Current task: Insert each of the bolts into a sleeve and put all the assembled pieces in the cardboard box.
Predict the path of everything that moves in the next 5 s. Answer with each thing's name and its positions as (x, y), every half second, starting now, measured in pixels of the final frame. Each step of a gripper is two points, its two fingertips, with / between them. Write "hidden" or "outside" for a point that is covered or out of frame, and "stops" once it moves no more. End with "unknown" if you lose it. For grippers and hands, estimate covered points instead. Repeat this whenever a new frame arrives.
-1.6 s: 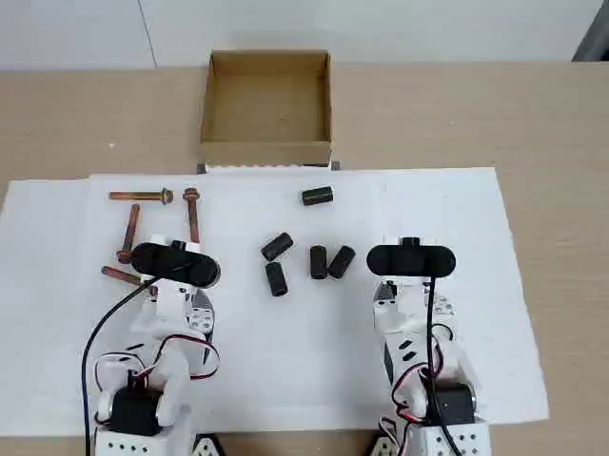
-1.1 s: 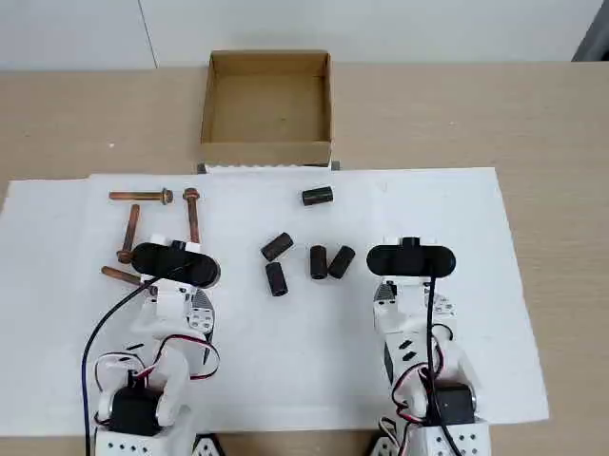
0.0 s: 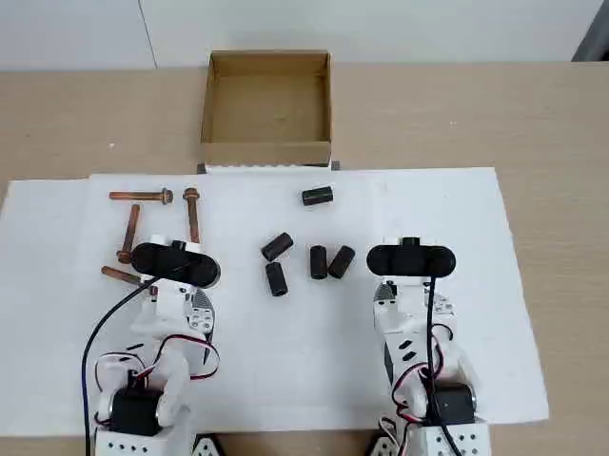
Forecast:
left gripper: (189, 270)/(197, 271) (189, 270)/(197, 271) (190, 270)/(198, 271) (194, 270)/(202, 271) (184, 263)/(193, 264) (165, 253)/(174, 254) (155, 244)/(167, 244) (148, 236)/(163, 236) (151, 234)/(167, 233) stops
right gripper: (387, 271)/(395, 271) (387, 271)/(395, 271) (387, 271)/(395, 271) (386, 270)/(393, 270) (389, 257)/(398, 257) (395, 235)/(405, 235) (373, 243)/(388, 242) (351, 248)/(373, 247) (334, 249)/(363, 246) (328, 258)/(360, 253) (333, 263)/(358, 259)

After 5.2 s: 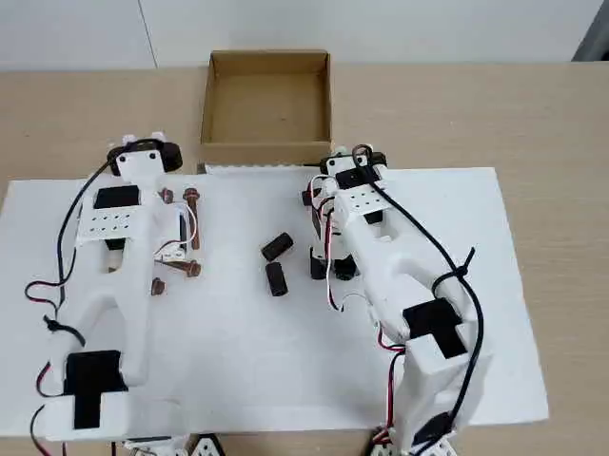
black cylindrical sleeve: (345, 264) (344, 252) (403, 230) (423, 252) (423, 254) (423, 254) (422, 254) (422, 254) (422, 254) (428, 243) (419, 261)
copper-colored bolt: (193, 217) (193, 217) (193, 217) (193, 217) (193, 217) (193, 217) (193, 217) (193, 217) (192, 216) (207, 190) (241, 203)
left gripper: (154, 239)/(170, 237) (147, 224)/(166, 222) (146, 199)/(165, 200) (168, 208)/(192, 210) (178, 202)/(204, 203) (177, 204)/(203, 205) (176, 207)/(202, 207) (180, 208)/(201, 208) (188, 208)/(198, 209) (203, 181)/(213, 182) (236, 194)/(246, 195)
right gripper: (335, 264)/(356, 261) (333, 253)/(354, 249) (392, 229)/(414, 229) (412, 251)/(435, 253) (412, 253)/(435, 255) (412, 253)/(434, 255) (411, 253)/(434, 255) (411, 253)/(434, 255) (411, 253)/(434, 255) (417, 241)/(440, 243) (408, 261)/(431, 262)

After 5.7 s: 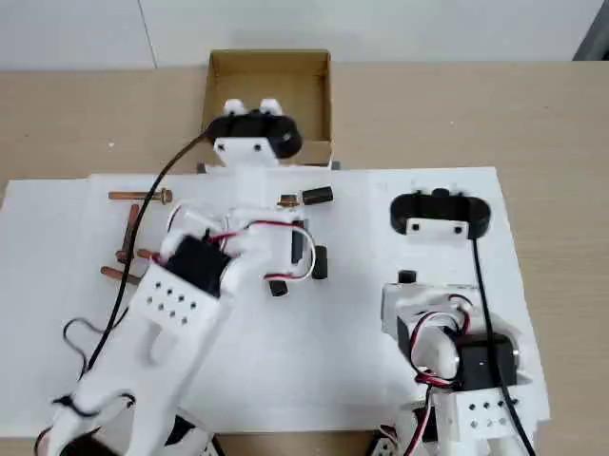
black cylindrical sleeve: (407, 285) hidden hidden hidden hidden (308, 276) (307, 273) (304, 273) (304, 275) hidden hidden
copper-colored bolt: (287, 221) (281, 233) (274, 244) (270, 253) (274, 249) (278, 245) (275, 242) (272, 241) (278, 245) (288, 259) (293, 271)
left gripper: (283, 211)/(293, 212) (274, 222)/(286, 222) (265, 233)/(278, 232) (259, 241)/(273, 239) (262, 238)/(277, 235) (265, 235)/(281, 231) (262, 233)/(278, 228) (259, 232)/(275, 227) (265, 235)/(281, 230) (276, 250)/(292, 246) (282, 263)/(297, 258)
right gripper: (397, 288)/(419, 288) (368, 286)/(389, 283) (339, 284)/(360, 278) (314, 283)/(334, 273) (306, 283)/(323, 268) (297, 283)/(311, 264) (294, 280)/(309, 260) (292, 281)/(307, 261) stops

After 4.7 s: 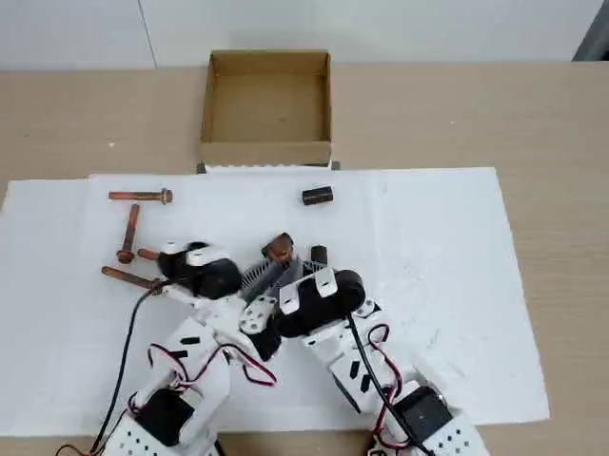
black cylindrical sleeve: hidden hidden hidden hidden (304, 277) (326, 266) (353, 252) (380, 238) (360, 156) (321, 108) hidden
left gripper: (281, 259)/(296, 256) (282, 263)/(297, 258) (277, 254)/(297, 254) (270, 243)/(297, 249) (264, 232)/(298, 243) (237, 237)/(271, 246) (206, 246)/(238, 251) (174, 255)/(205, 256) (167, 256)/(198, 256) stops
right gripper: (292, 282)/(304, 261) (290, 283)/(302, 261) (289, 283)/(302, 260) (289, 283)/(302, 259) (289, 282)/(302, 258) (312, 270)/(327, 251) (340, 255)/(359, 244) (368, 240)/(390, 236) (350, 161)/(371, 155) (312, 114)/(331, 103) (292, 108)/(314, 91)

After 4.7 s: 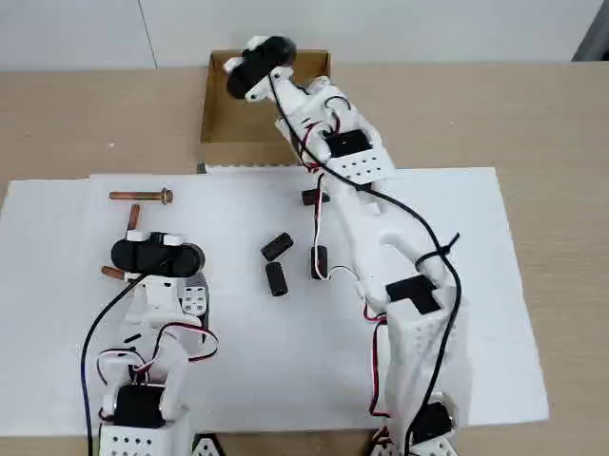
black cylindrical sleeve: (304, 97) hidden hidden hidden (318, 117) stops
right gripper: (296, 104)/(314, 91) (289, 110)/(314, 91) (288, 119)/(318, 95) (309, 135)/(341, 116) (329, 151)/(363, 138) (342, 186)/(376, 176) (350, 234)/(383, 226) (340, 260)/(372, 252) (319, 272)/(348, 261) (304, 272)/(331, 260) (299, 260)/(327, 250)

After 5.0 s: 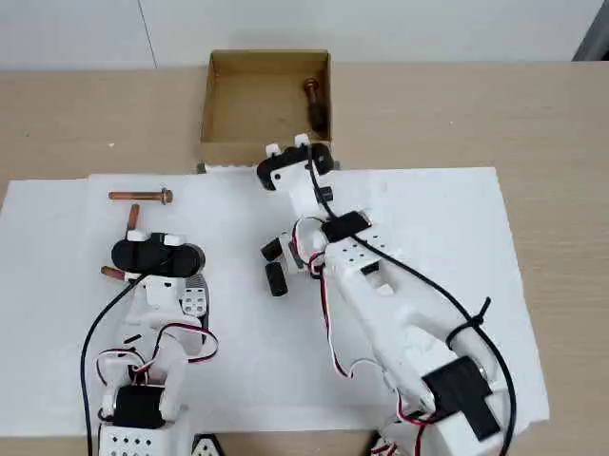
black cylindrical sleeve: (319, 262) (319, 262) hidden hidden hidden hidden (412, 296) (420, 299) (430, 299) stops
left gripper: (167, 256)/(198, 256) (167, 256)/(198, 256) (167, 256)/(198, 256) (167, 256)/(198, 256) (165, 258)/(195, 258) (158, 261)/(188, 261) (151, 264)/(181, 264) (118, 232)/(148, 231) (129, 230)/(152, 244) (139, 235)/(155, 254) (146, 238)/(156, 261)
right gripper: (299, 260)/(327, 250) (302, 264)/(329, 255) (306, 264)/(329, 255) (304, 252)/(324, 244) (314, 244)/(335, 239) (353, 269)/(375, 268) (392, 293)/(414, 297) (406, 299)/(430, 305) (417, 299)/(440, 307) stops

